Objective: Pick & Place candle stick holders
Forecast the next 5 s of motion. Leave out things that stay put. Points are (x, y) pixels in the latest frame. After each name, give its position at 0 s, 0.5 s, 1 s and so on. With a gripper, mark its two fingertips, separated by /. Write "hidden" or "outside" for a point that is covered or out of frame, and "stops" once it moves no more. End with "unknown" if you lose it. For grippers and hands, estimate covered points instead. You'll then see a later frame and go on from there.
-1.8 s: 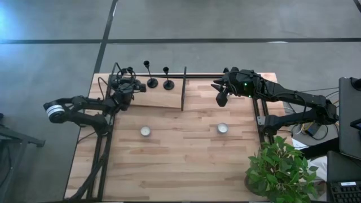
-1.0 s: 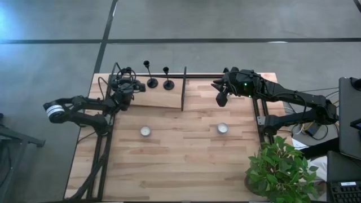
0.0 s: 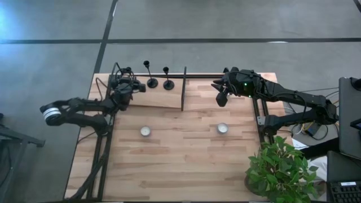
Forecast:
robot's left gripper: (130, 75)/(136, 76) (130, 77)/(136, 78) (128, 77)/(134, 78) (128, 79)/(134, 80) (131, 80)/(137, 82) (129, 90)/(131, 94) (125, 95)/(126, 100) (127, 97)/(129, 102) stops
robot's right gripper: (212, 84)/(213, 82) (212, 84)/(213, 82) (212, 85)/(213, 82) (212, 84)/(213, 83) (212, 85)/(213, 82) (212, 85)/(213, 82) (212, 84)/(213, 83) (211, 85)/(213, 82) (194, 104)/(194, 101) (177, 119)/(177, 117) (173, 118)/(173, 117)

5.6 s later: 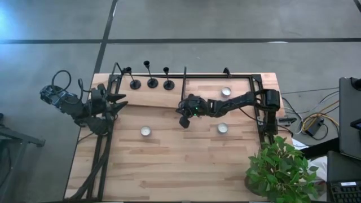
robot's right gripper: (175, 110)/(176, 110) (176, 107)/(177, 107) (178, 105)/(178, 105) (179, 103)/(179, 103) (180, 101)/(180, 101) (194, 103)/(194, 103) (222, 91)/(224, 90) (221, 97)/(229, 90) (221, 94)/(231, 88) stops

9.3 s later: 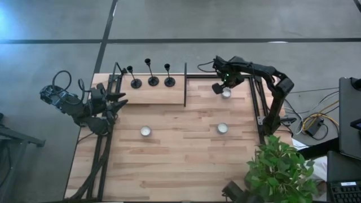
white tealight candle: (226, 94) (226, 94) (226, 94) (226, 94) (226, 94) (227, 94) (226, 95) (225, 97) (222, 102) (220, 107) (218, 116)
robot's right gripper: (220, 94)/(230, 89) (215, 89)/(227, 87) (216, 90)/(228, 91) (219, 95)/(231, 96) (219, 93)/(231, 94) (220, 94)/(232, 94) (221, 94)/(229, 94) (219, 97)/(227, 97) (216, 102)/(224, 100) (214, 108)/(222, 105) (211, 117)/(219, 113)

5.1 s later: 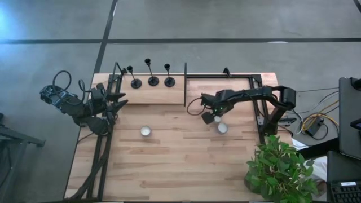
white tealight candle: (217, 118) (217, 130) (217, 132) (217, 133) (217, 133) (217, 133) (214, 132) (206, 133) (193, 135) (185, 132) (177, 129)
white tealight candle: (222, 129) (227, 136) stops
robot's right gripper: (211, 119)/(218, 115) (204, 131)/(208, 127) (199, 128)/(201, 124) (211, 135)/(214, 125) (216, 137)/(220, 125) (215, 138)/(219, 127) (212, 137)/(215, 128) (207, 136)/(210, 127) (193, 140)/(194, 131) (177, 136)/(178, 126) (173, 133)/(174, 123)

